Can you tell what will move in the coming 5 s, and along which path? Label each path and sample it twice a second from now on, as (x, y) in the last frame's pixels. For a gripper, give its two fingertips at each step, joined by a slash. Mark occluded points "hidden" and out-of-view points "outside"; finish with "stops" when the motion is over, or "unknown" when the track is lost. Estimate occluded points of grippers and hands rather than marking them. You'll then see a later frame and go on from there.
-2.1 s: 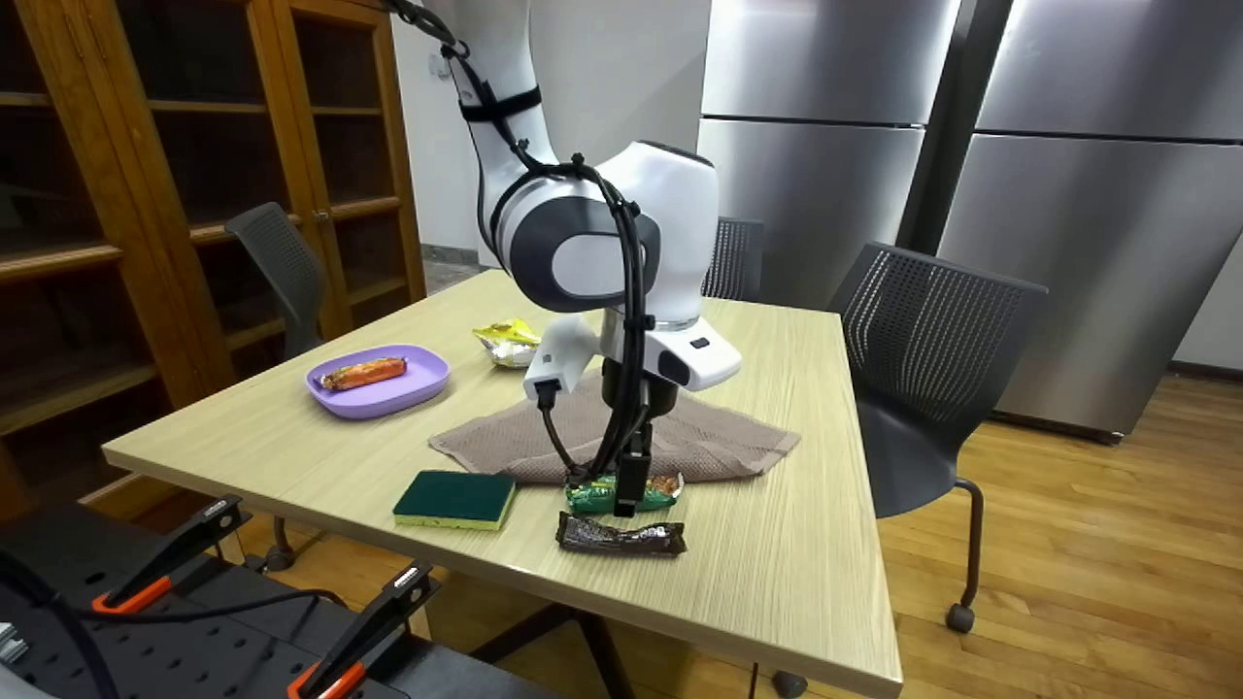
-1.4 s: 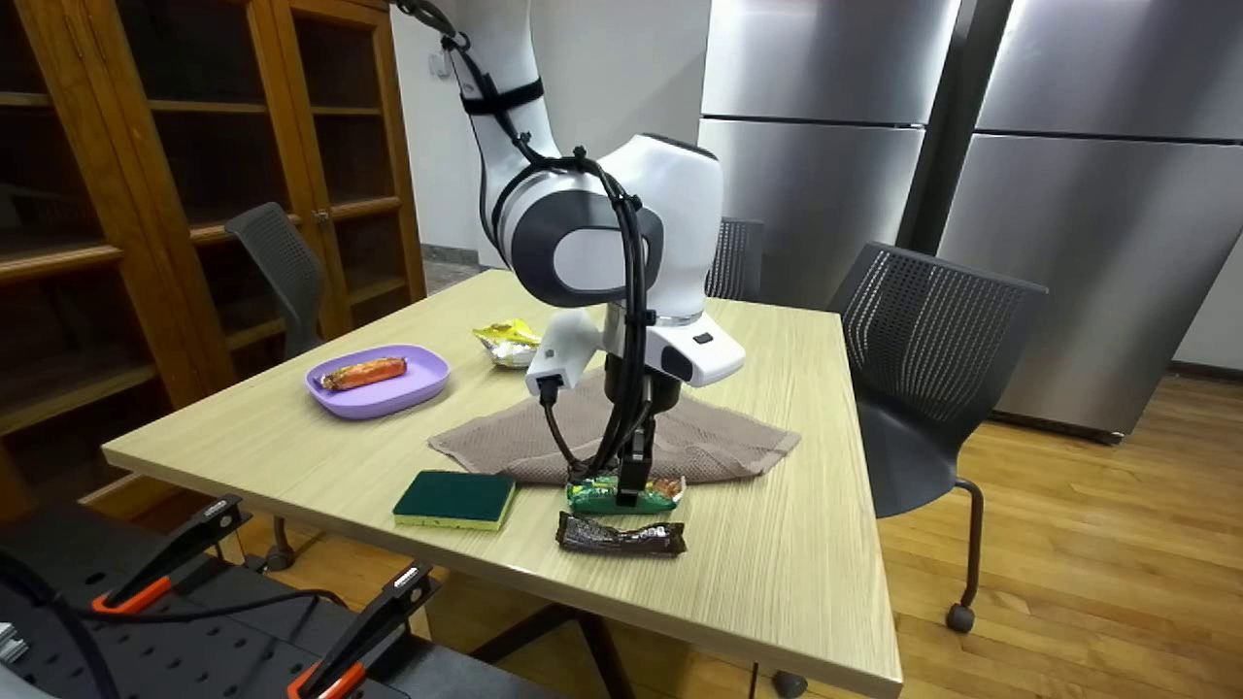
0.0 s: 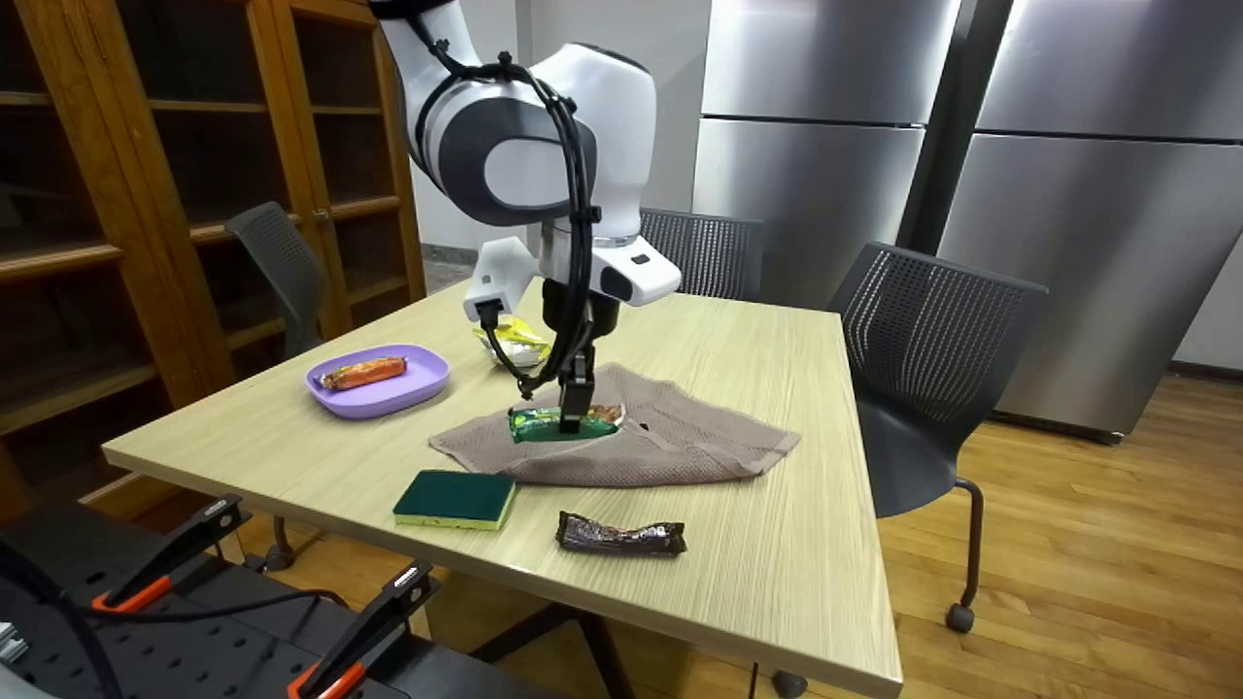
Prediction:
green snack bar: (565, 421) (510, 405) (454, 388) (406, 372) (383, 359) (373, 359) (378, 367) (382, 374) stops
gripper: (571, 433)/(568, 414) (513, 409)/(508, 392) (459, 388)/(452, 373) (414, 376)/(406, 362) (396, 362)/(387, 349) (386, 361)/(376, 349) (387, 369)/(378, 357) (390, 377)/(382, 366) (392, 383)/(384, 372) (397, 383)/(383, 366) (404, 373)/(383, 346)

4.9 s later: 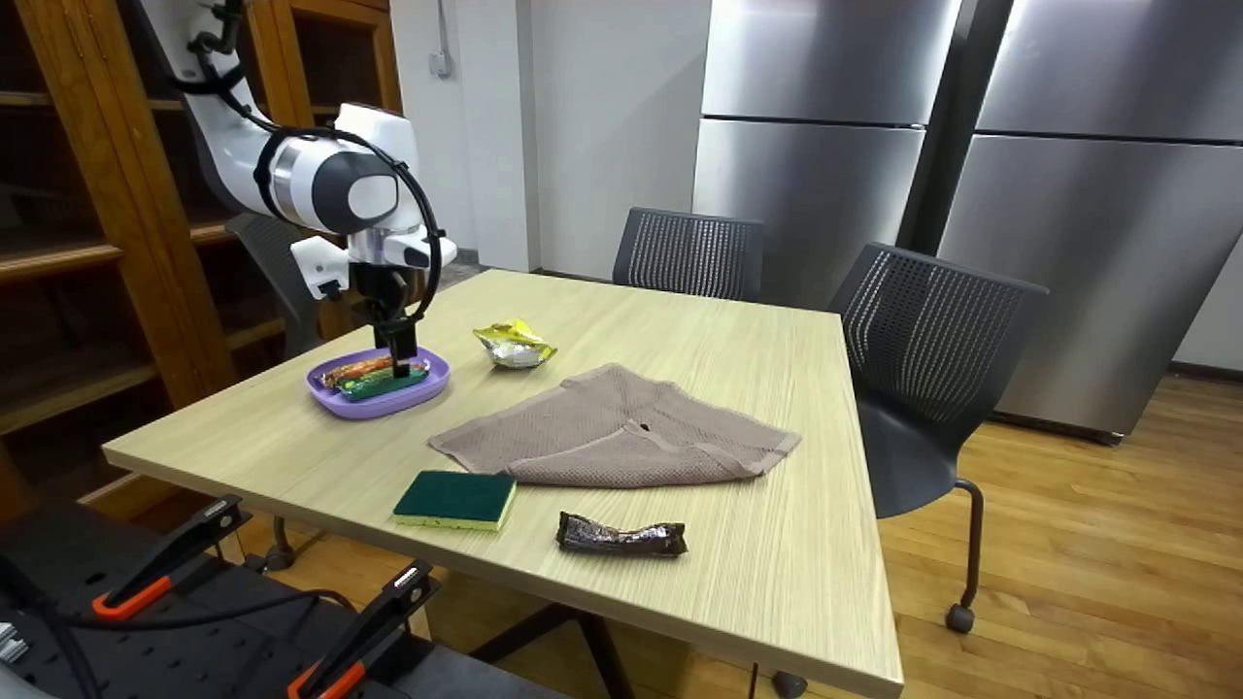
gripper: (403, 375)/(382, 348) (417, 363)/(398, 335) (465, 368)/(448, 336) (514, 378)/(502, 340) (562, 398)/(552, 354) (588, 430)/(582, 381) (601, 463)/(598, 408) (607, 497)/(608, 434) (608, 522)/(611, 454) (598, 555)/(603, 485) (616, 568)/(618, 500)

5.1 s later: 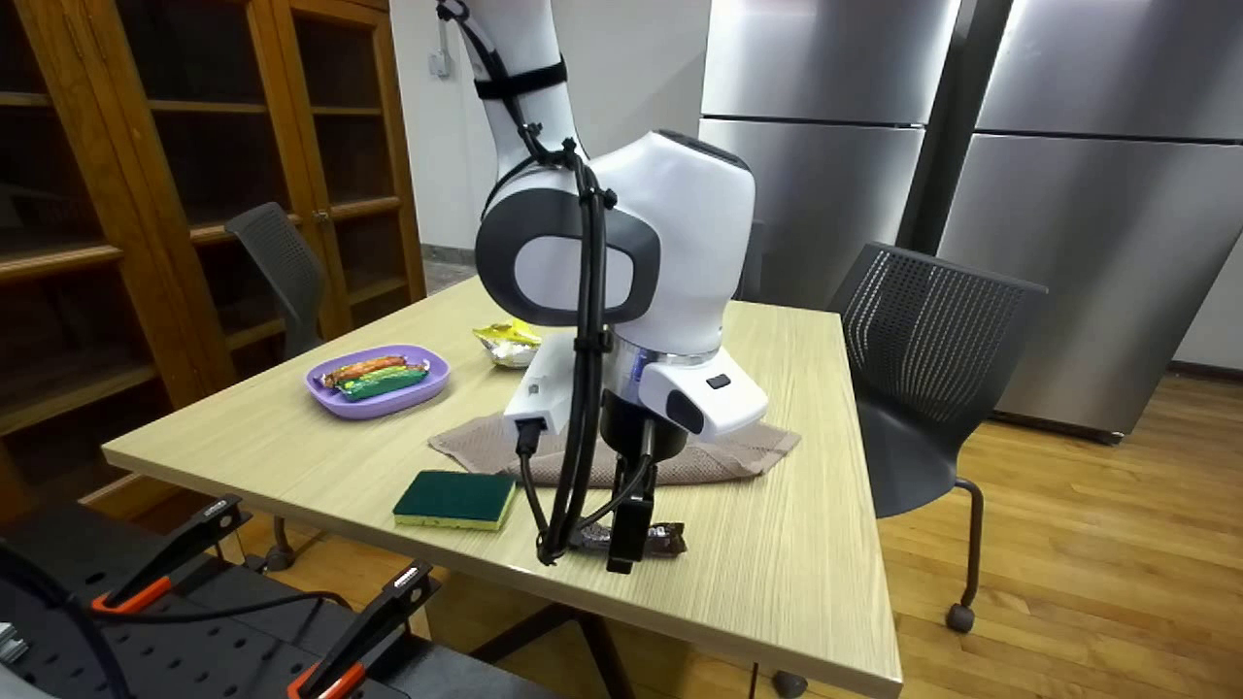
dark brown snack bar: (621, 536) (621, 536) (621, 536) (623, 531) (623, 530) (618, 508) (607, 456) (572, 422) (532, 392) (478, 382) (425, 372)
gripper: (621, 570)/(622, 502) (632, 572)/(631, 506) (628, 569)/(627, 519) (626, 551)/(626, 540) (626, 549)/(626, 541) (623, 529)/(623, 521) (618, 473)/(616, 466) (588, 431)/(586, 424) (542, 405)/(540, 400) (485, 387)/(482, 382) (434, 380)/(431, 376)

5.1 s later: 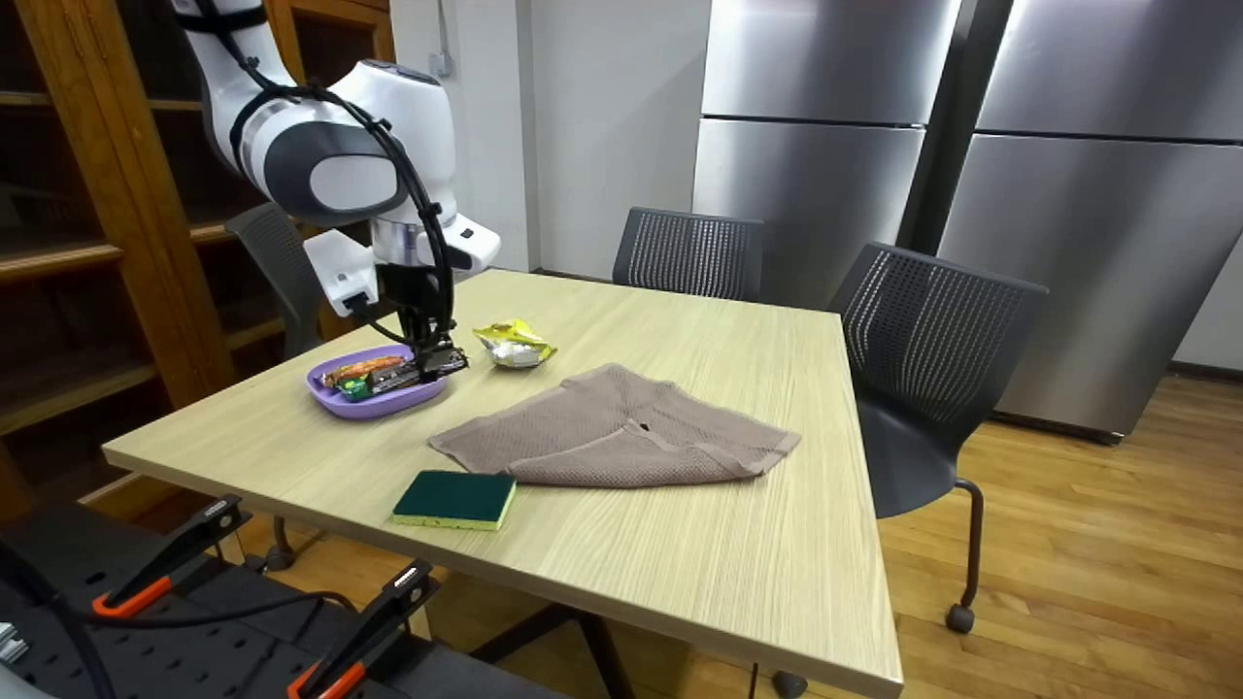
dark brown snack bar: (418, 371) (399, 370) (367, 359) (380, 356) (393, 374) (396, 381) (398, 385) stops
gripper: (430, 380)/(426, 376) (412, 378)/(408, 374) (379, 366)/(375, 362) (393, 363)/(389, 359) (406, 380)/(402, 376) (406, 386)/(403, 383) (413, 392)/(400, 380) (423, 380)/(395, 353) (434, 361)/(404, 331) (474, 359)/(441, 325) (484, 352)/(450, 314)

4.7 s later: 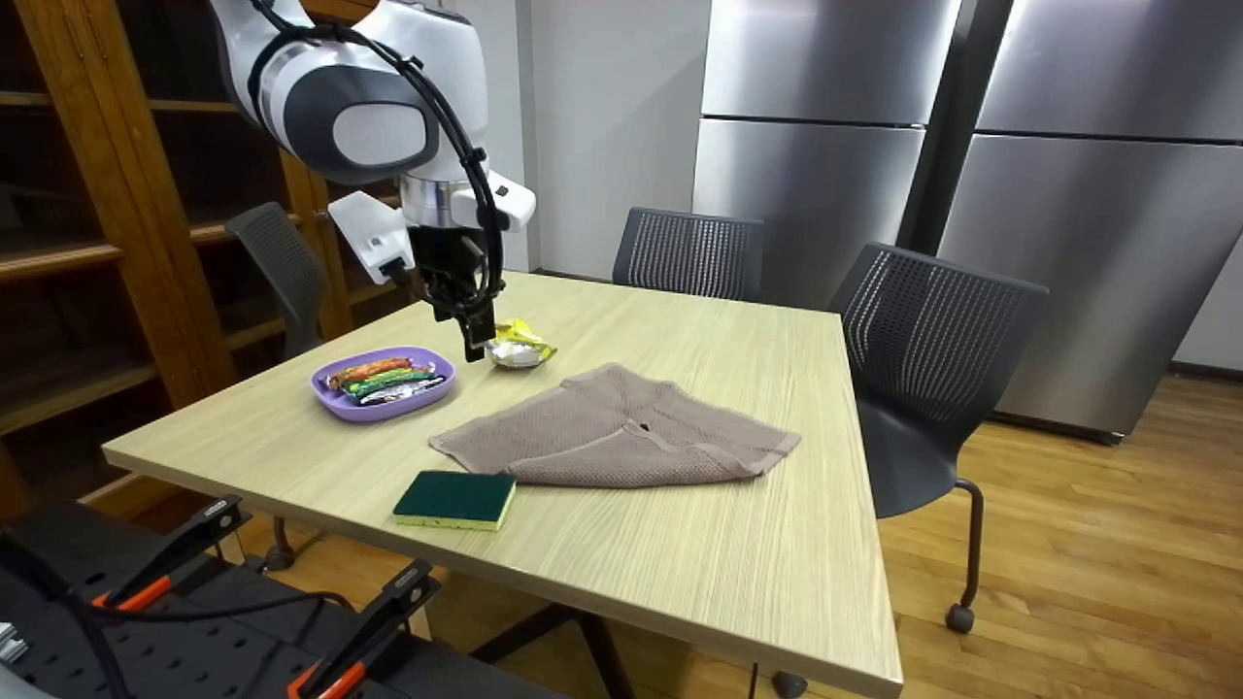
gripper: (476, 357)/(443, 322) (504, 358)/(469, 320) (526, 369)/(491, 330) (526, 369)/(491, 330) (528, 367)/(492, 329) (540, 364)/(504, 326) (561, 367)/(525, 330) (586, 387)/(550, 352) (601, 411)/(565, 379) (602, 420)/(567, 388) (586, 413)/(551, 383)

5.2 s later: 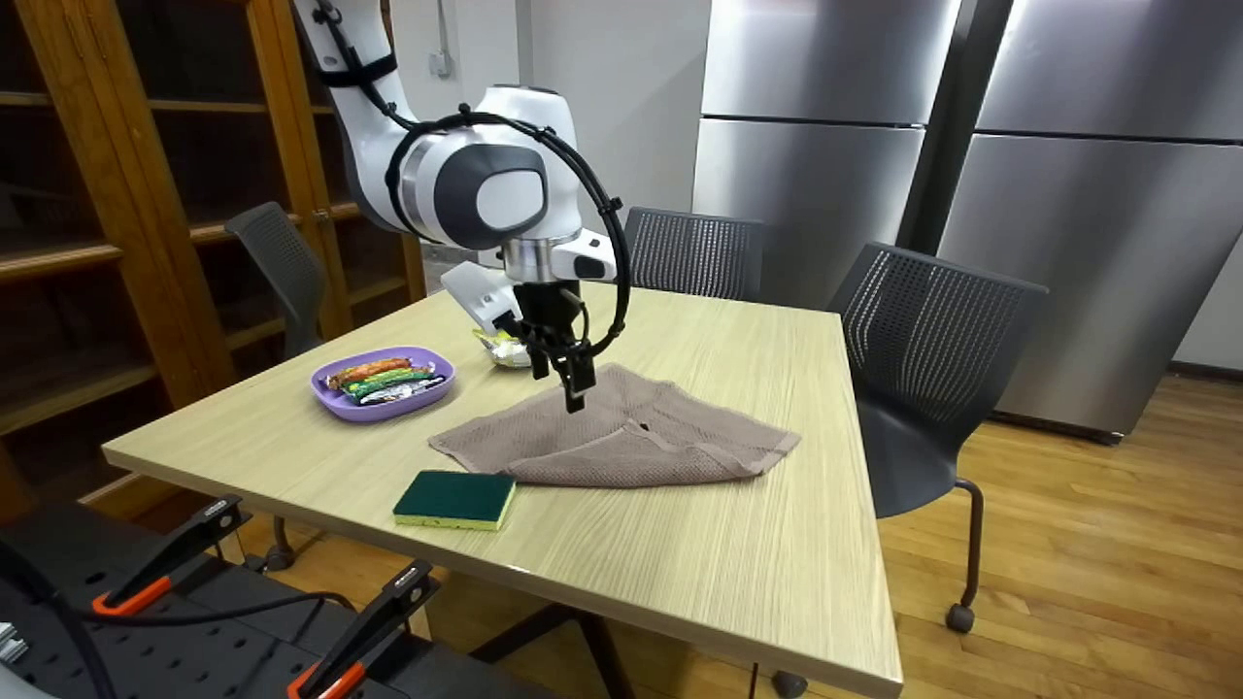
gripper: (577, 409)/(541, 380) (552, 401)/(516, 374) (548, 400)/(512, 375) (547, 403)/(511, 378) (547, 403)/(511, 379) (547, 403)/(511, 379) (547, 403)/(511, 379) (547, 405)/(511, 380) (548, 409)/(512, 385) (557, 408)/(521, 387) (557, 411)/(521, 390)

